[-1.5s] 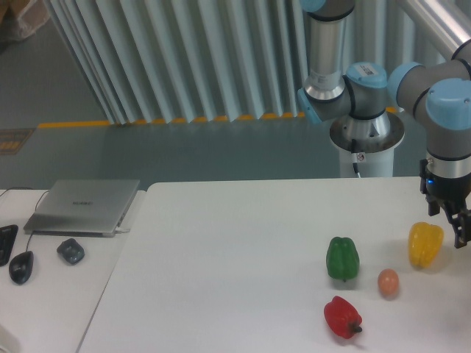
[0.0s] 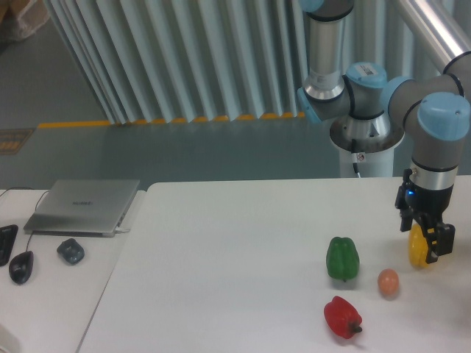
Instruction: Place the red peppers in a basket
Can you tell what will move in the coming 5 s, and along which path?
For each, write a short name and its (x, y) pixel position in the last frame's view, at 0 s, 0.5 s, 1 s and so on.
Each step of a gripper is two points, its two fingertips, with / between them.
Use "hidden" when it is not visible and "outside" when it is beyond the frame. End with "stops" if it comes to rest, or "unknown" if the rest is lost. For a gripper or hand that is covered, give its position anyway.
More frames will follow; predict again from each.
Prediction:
red bell pepper: (342, 317) (342, 317) (342, 317) (342, 317) (342, 317) (342, 317) (342, 317) (345, 317) (352, 314) (361, 309) (366, 307)
gripper: (430, 260)/(406, 231) (430, 267)/(388, 245) (412, 281)/(364, 270) (378, 293)/(333, 283) (359, 308)/(316, 296) (367, 317)/(324, 305) (372, 323)/(329, 311) (372, 325)/(329, 313) (375, 328)/(338, 320) (374, 326)/(341, 317) (398, 298)/(365, 286)

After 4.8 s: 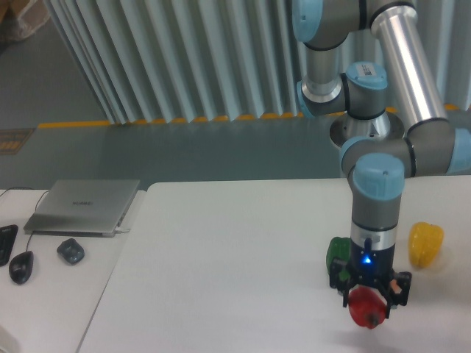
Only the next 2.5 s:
gripper: (383, 317)/(350, 308) (421, 287)/(390, 272) outside/(468, 262) outside outside outside

